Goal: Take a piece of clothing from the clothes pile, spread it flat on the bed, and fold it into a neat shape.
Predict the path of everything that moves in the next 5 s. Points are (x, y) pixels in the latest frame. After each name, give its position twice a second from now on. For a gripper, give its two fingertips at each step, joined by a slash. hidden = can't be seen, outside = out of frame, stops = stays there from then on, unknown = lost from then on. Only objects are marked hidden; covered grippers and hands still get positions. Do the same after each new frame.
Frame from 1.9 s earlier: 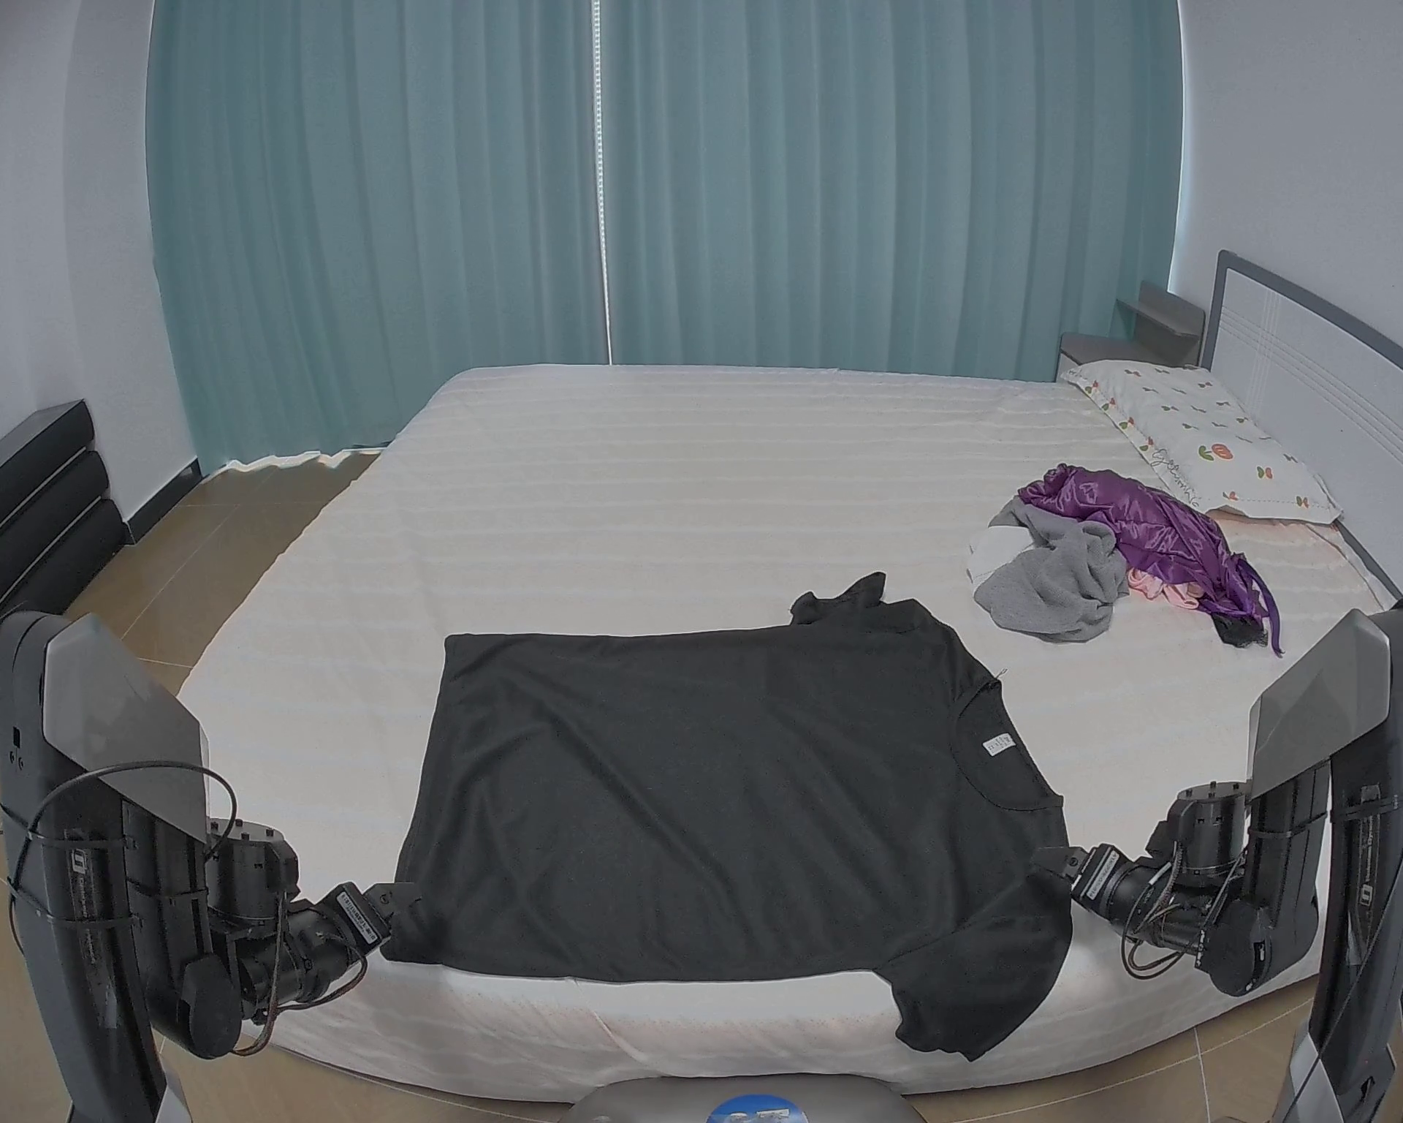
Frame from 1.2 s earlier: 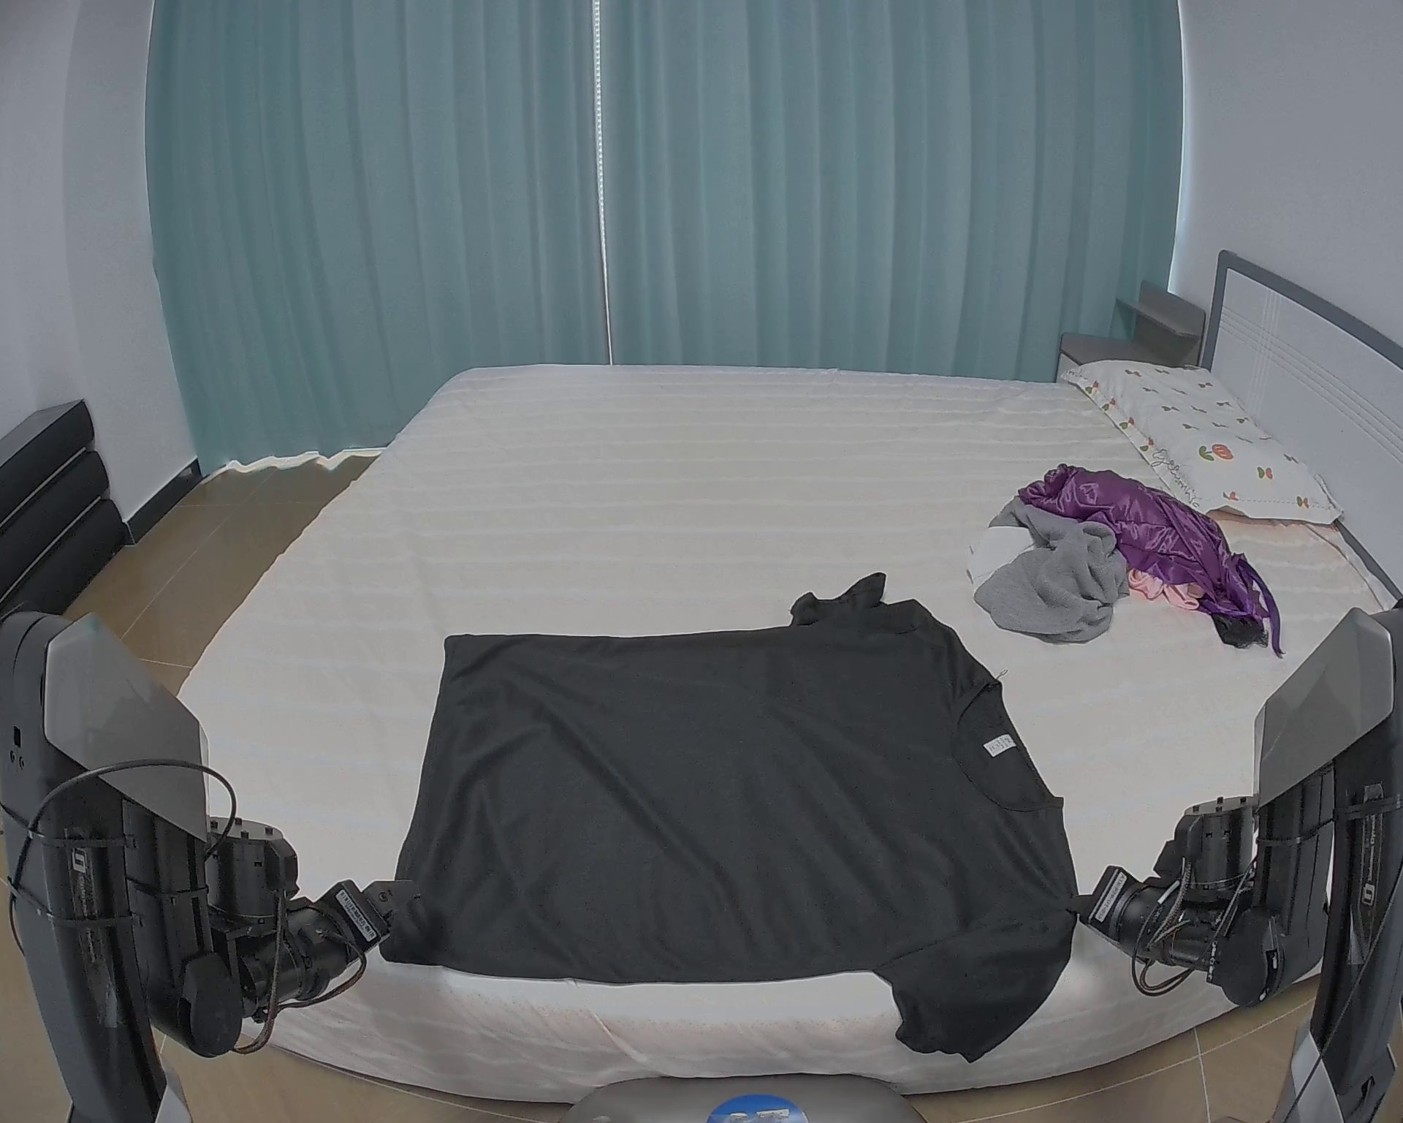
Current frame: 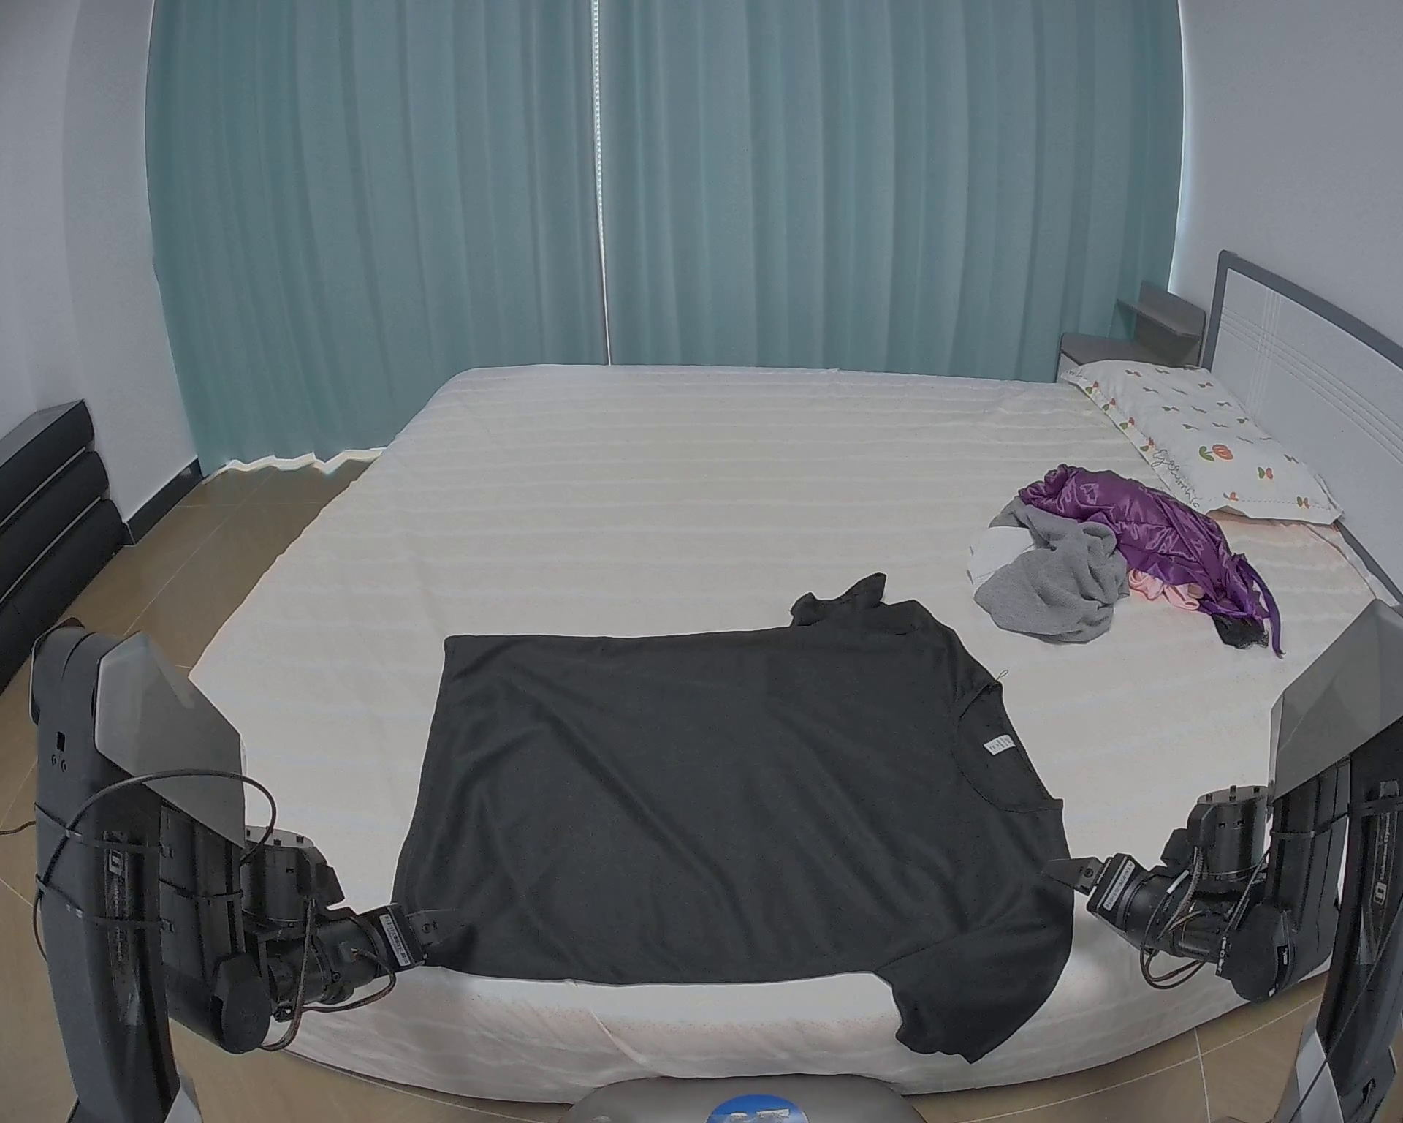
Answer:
robot's left gripper: (378, 938)/(455, 914) (403, 943)/(407, 942) (385, 948)/(390, 946) stops
robot's right gripper: (1049, 870)/(1104, 913) (1049, 868)/(1104, 911) (1034, 879)/(1091, 919) (1041, 881)/(1063, 895) (1046, 863)/(1049, 865) (1041, 817)/(1043, 819) (1009, 800)/(1059, 838) (1001, 904)/(1062, 926) (982, 913)/(1044, 933) (1016, 926)/(1019, 927) (1049, 927)/(1052, 929)

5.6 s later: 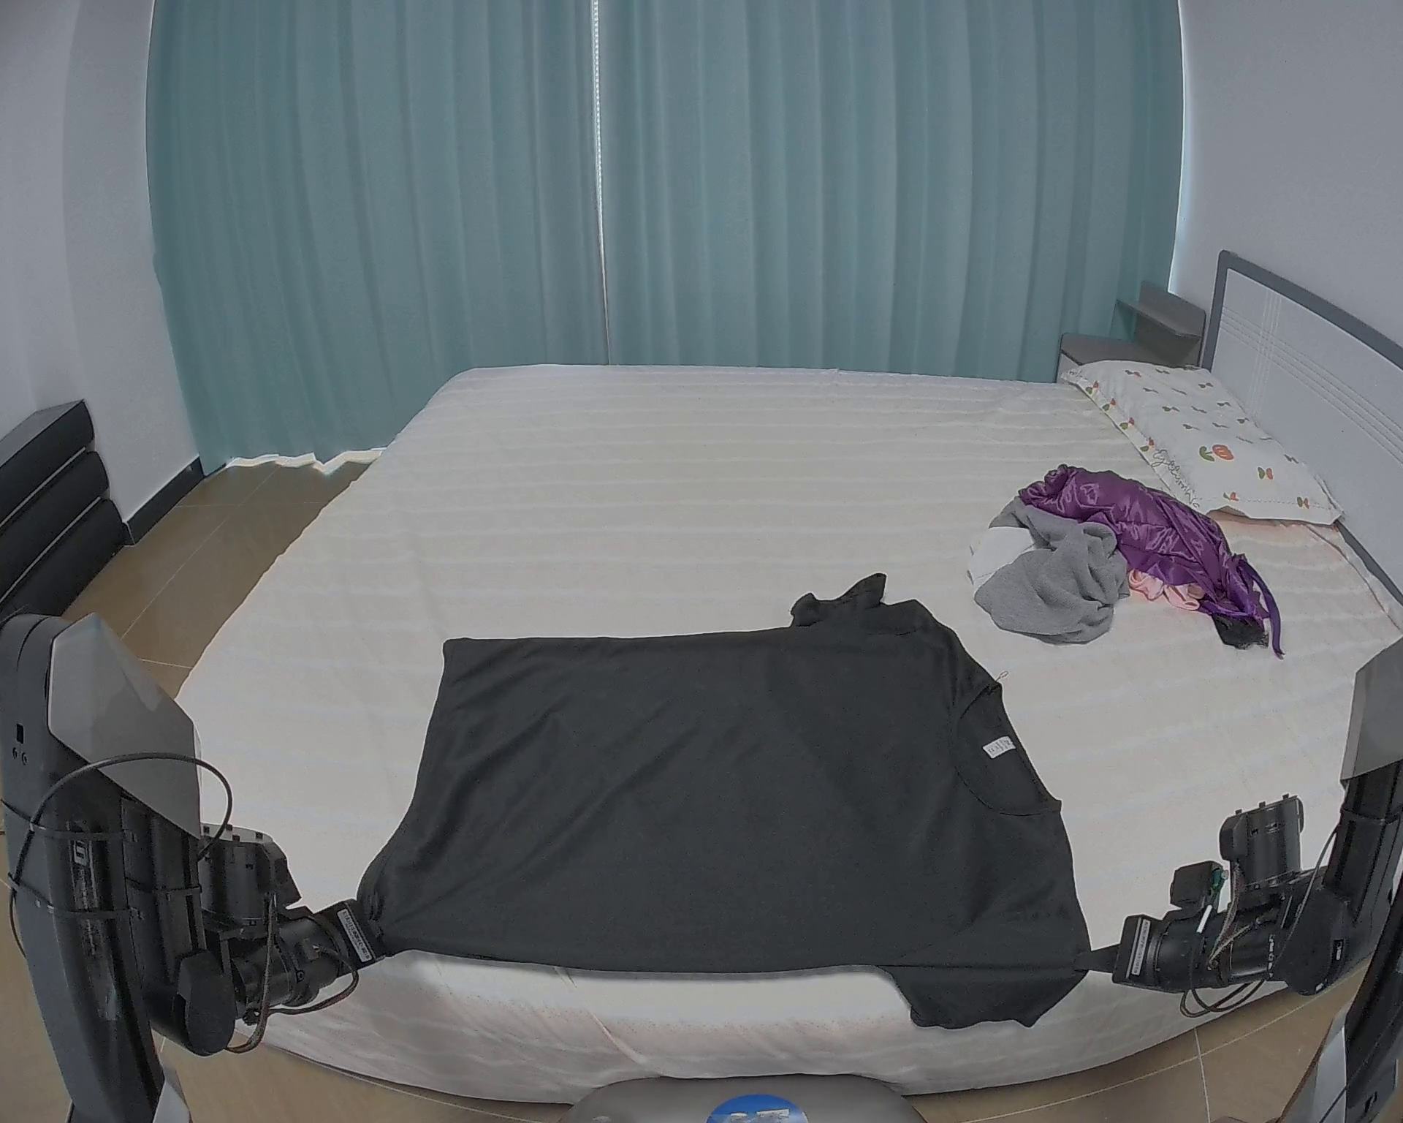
black T-shirt: (745, 803) (750, 828) (752, 858) (755, 870) (760, 869) (755, 853) (747, 833) (745, 827) stops
robot's left gripper: (368, 929)/(372, 927) (356, 961)/(361, 960) (346, 994)/(351, 993) (333, 1020)/(338, 1020) (333, 1008)/(339, 1008) (341, 885)/(346, 884) (339, 891)/(344, 890) (362, 854)/(366, 853) (387, 842)/(391, 841) (407, 837)/(412, 835) (403, 833)/(416, 829)
robot's right gripper: (1080, 962)/(1083, 963) (1106, 968)/(1110, 968) (1124, 994)/(1128, 994) (1141, 1016)/(1145, 1015) (1150, 998)/(1155, 997) (1141, 894)/(1145, 894) (1135, 904)/(1139, 904) (1114, 857)/(1118, 857) (1064, 828)/(1068, 829) (1055, 822)/(1059, 823) (1041, 832)/(1060, 838)

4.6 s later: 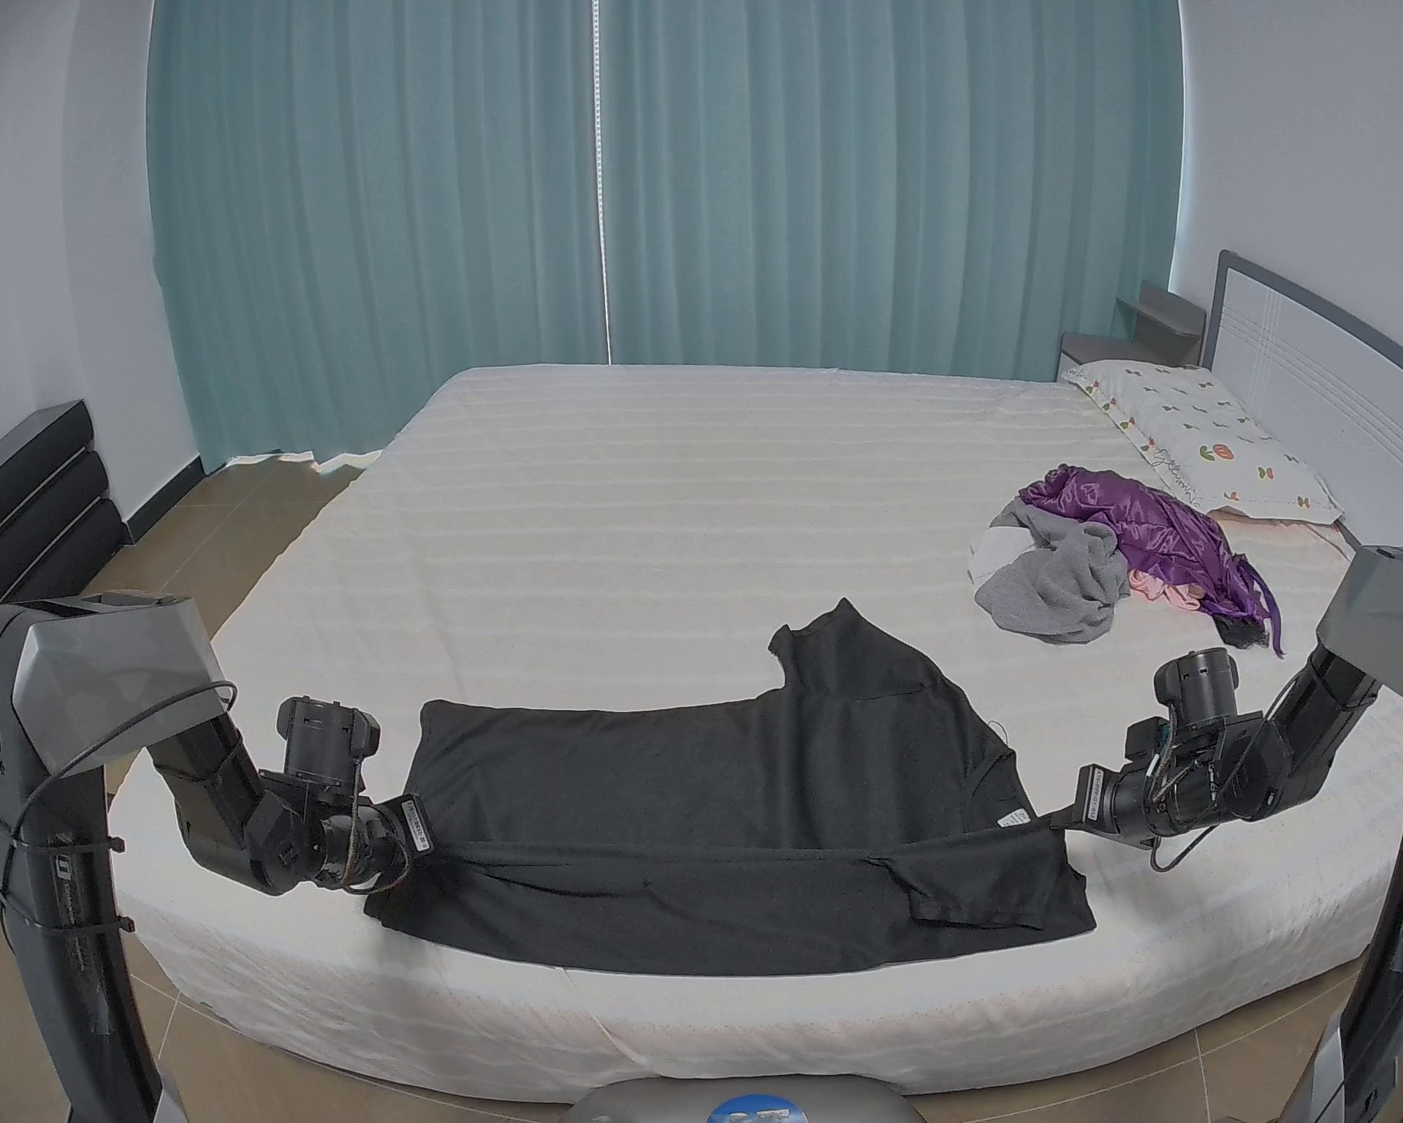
black T-shirt: (743, 820) (743, 820) (743, 827) (743, 843) stops
robot's left gripper: (407, 836)/(411, 835) (392, 840)/(430, 825) (363, 839)/(441, 796) (372, 848)/(443, 790) (405, 903)/(488, 855) (421, 910)/(507, 867) (416, 869)/(500, 828) (423, 833)/(493, 773) (413, 819)/(476, 754) (400, 843)/(474, 796) (436, 831)/(440, 829)
robot's right gripper: (1056, 822)/(1060, 823) (1026, 829)/(1072, 845) (1020, 815)/(1081, 854) (1022, 835)/(1073, 887) (1016, 852)/(1068, 903) (1011, 860)/(1064, 910) stops

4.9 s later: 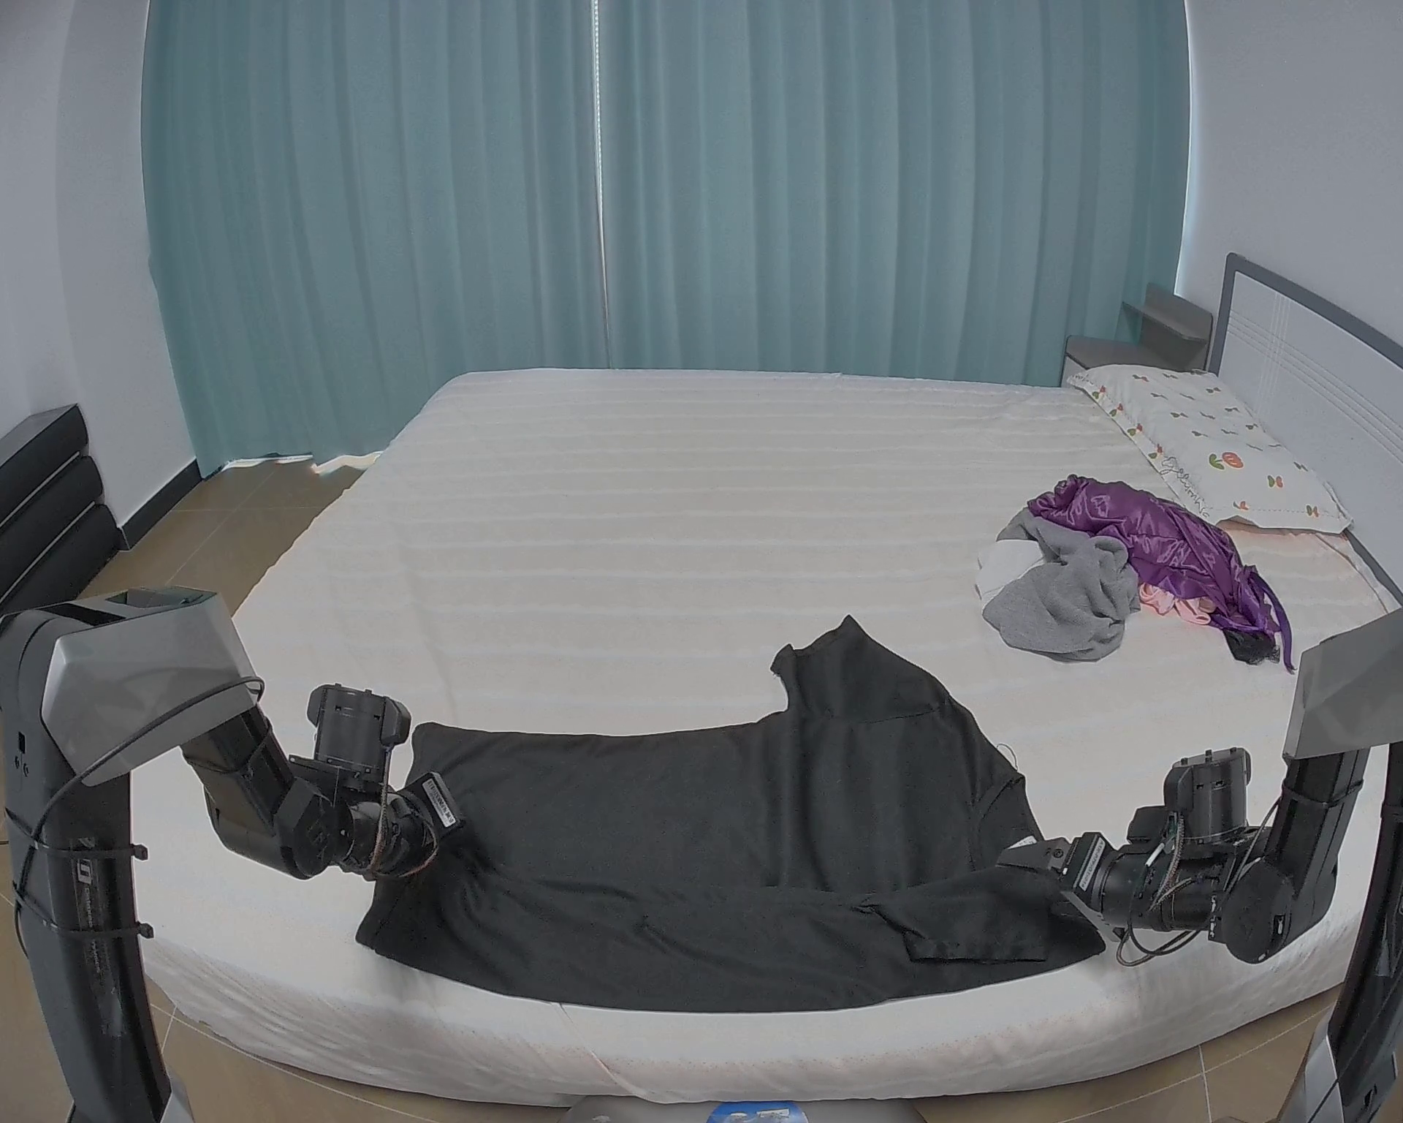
robot's left gripper: (433, 829)/(448, 820) (406, 834)/(410, 831) (380, 827)/(384, 825) (377, 832)/(381, 829) (378, 832)/(382, 829) (371, 834)/(375, 831) (349, 855)/(353, 852) (334, 877)/(338, 874) (322, 909)/(327, 907) (325, 886)/(329, 884) (345, 863)/(350, 861)
robot's right gripper: (1005, 859)/(1057, 907) (999, 845)/(1051, 891) (985, 836)/(1045, 864) (981, 848)/(1040, 865) (1014, 869)/(1021, 870) (1037, 855)/(1040, 856) (1077, 857)/(1080, 858) (1091, 860)/(1094, 862) (1111, 898)/(1114, 898) (1121, 892)/(1124, 892) (1099, 866)/(1102, 867)

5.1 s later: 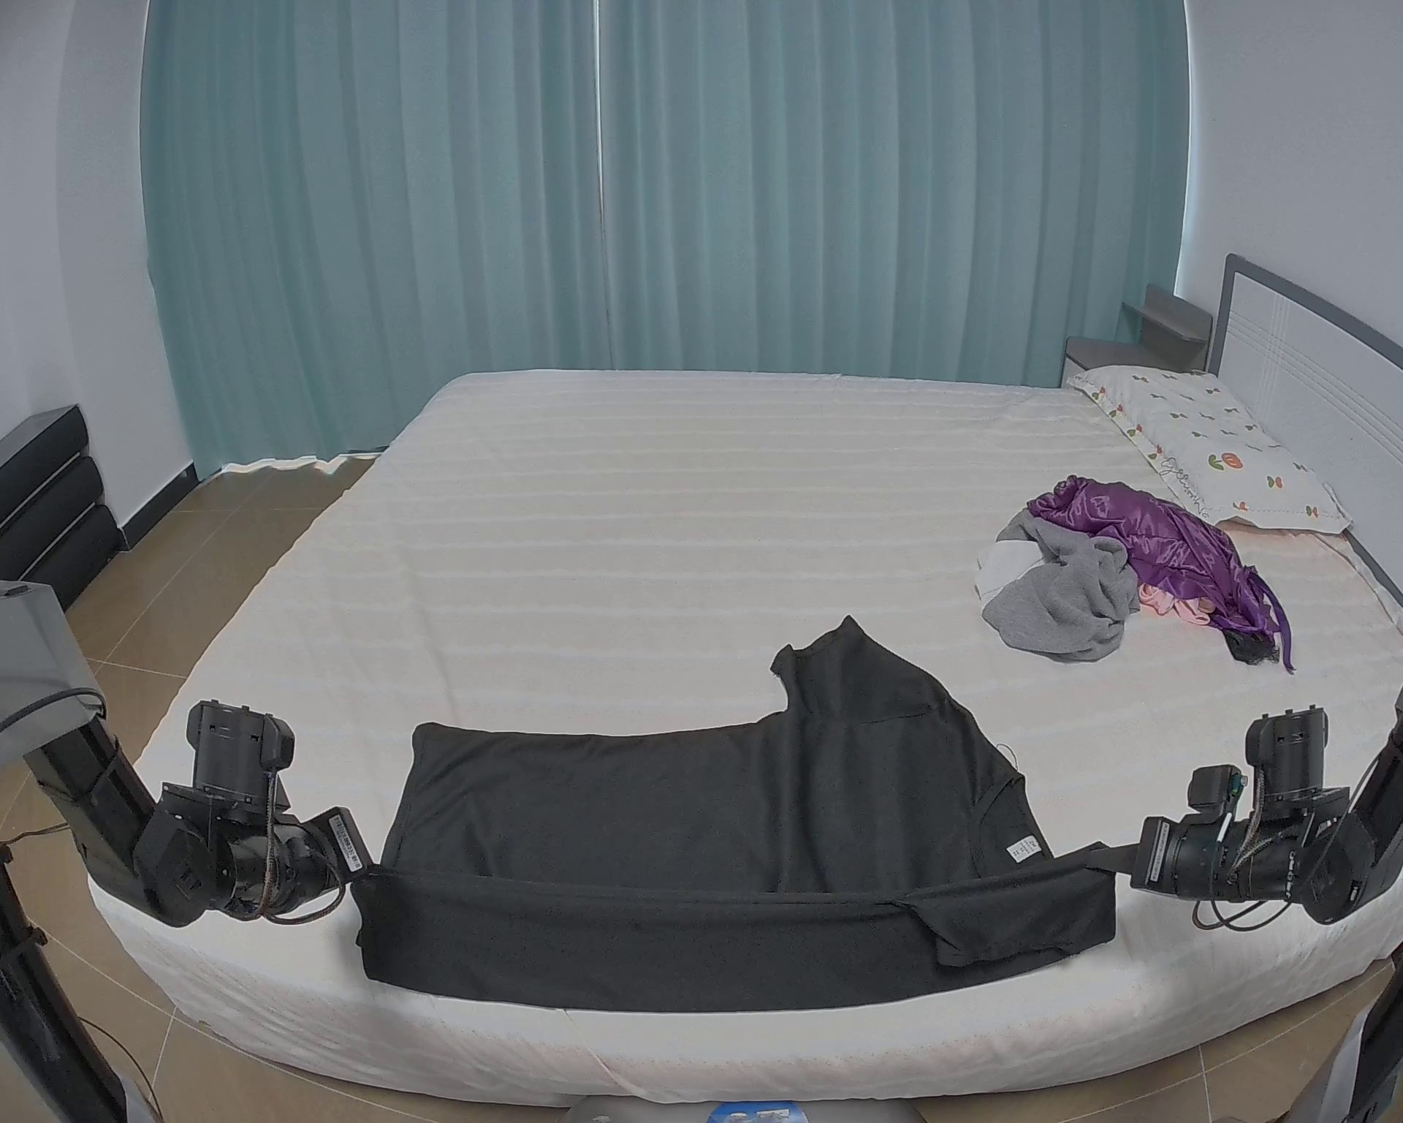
robot's left gripper: (349, 859)/(354, 857) (372, 855)/(377, 853) (389, 858)/(393, 856) (363, 876)/(428, 847) (332, 840)/(407, 795) (378, 731)/(446, 681) (408, 741)/(471, 696) (414, 733)/(450, 707) (412, 718)/(416, 716) stops
robot's right gripper: (1093, 860)/(1097, 861) (1068, 856)/(1071, 857) (1043, 858)/(1046, 860) (1011, 856)/(1052, 869) (1010, 802)/(1061, 852) (1013, 774)/(1053, 835) (1008, 788)/(1048, 849) (1007, 793)/(1047, 853) (1007, 793)/(1047, 853) (991, 758)/(1035, 816) (943, 657)/(997, 707)

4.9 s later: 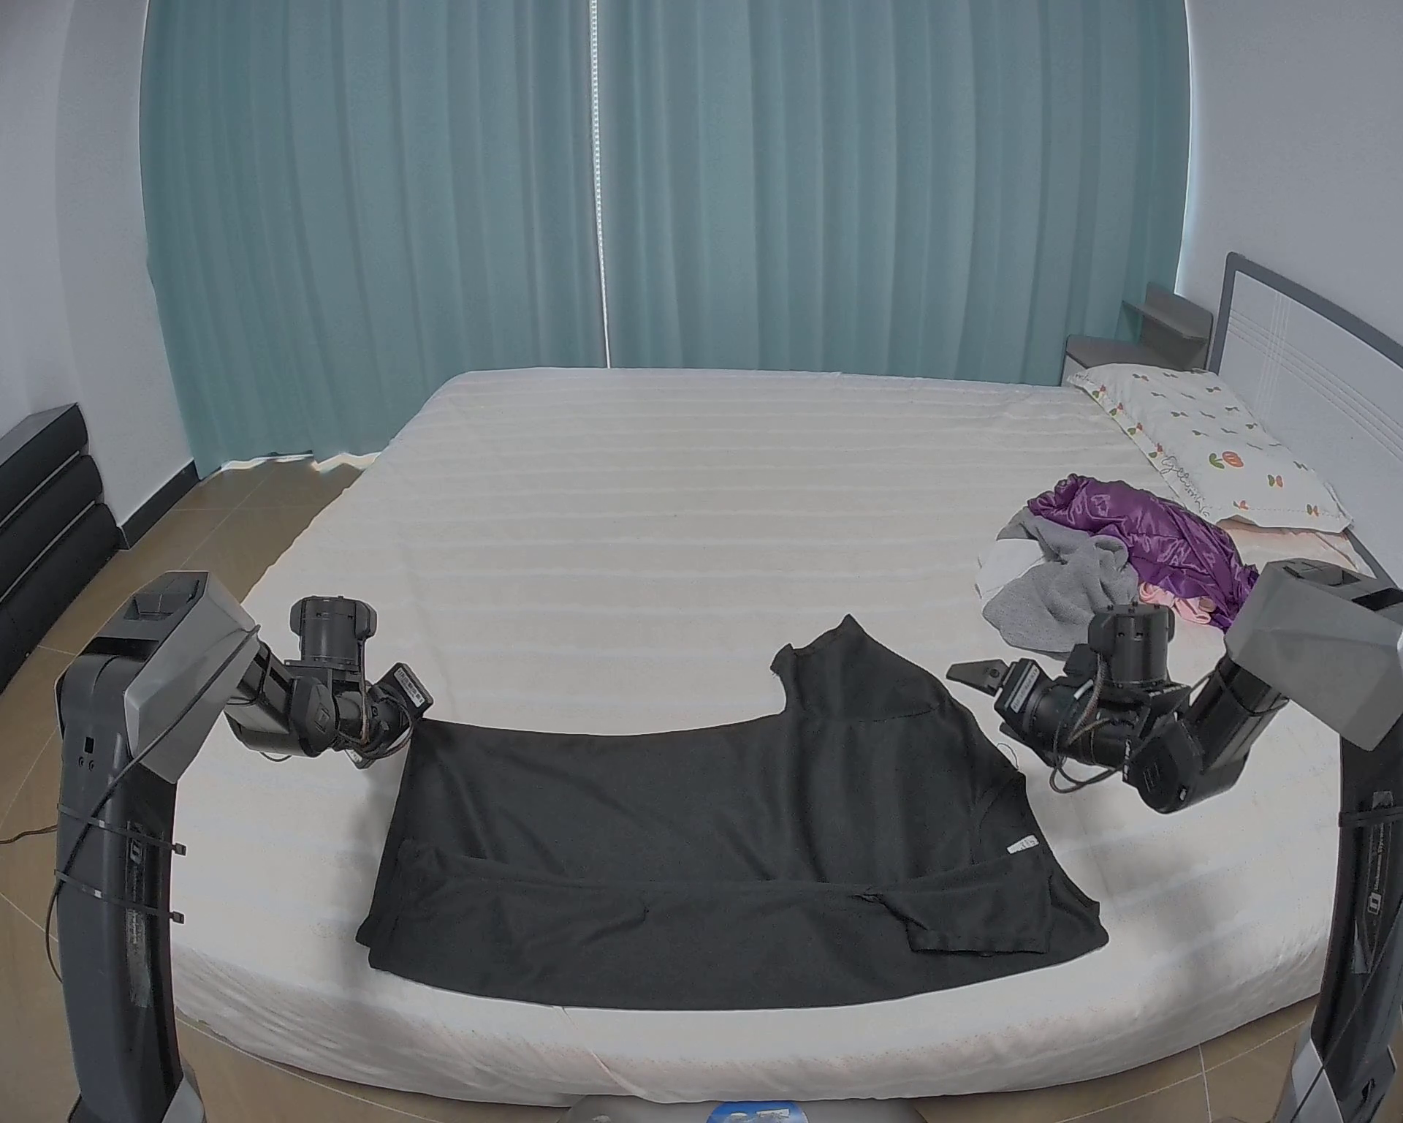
black T-shirt: (743, 849) (743, 849) (743, 849) (743, 848) (737, 843) (724, 830) (724, 833) (725, 836) (725, 842) (727, 862) (732, 875)
robot's left gripper: (414, 715)/(417, 712) (415, 720)/(418, 716) (416, 722)/(419, 718) (416, 721)/(419, 718) (410, 701)/(413, 698) (383, 668)/(386, 665) (378, 681)/(381, 678) (382, 675)/(385, 672) (380, 702)/(383, 699) (371, 730)/(375, 727) (377, 781)/(380, 779)
robot's right gripper: (953, 675)/(1004, 728) (910, 641)/(971, 679) (905, 668)/(954, 694) (940, 673)/(944, 674) (964, 654)/(967, 656) (983, 636)/(986, 638) (982, 641)/(985, 643) (989, 637)/(992, 640) (991, 669)/(994, 672) (1009, 725)/(1012, 728) (1009, 795)/(1012, 797)

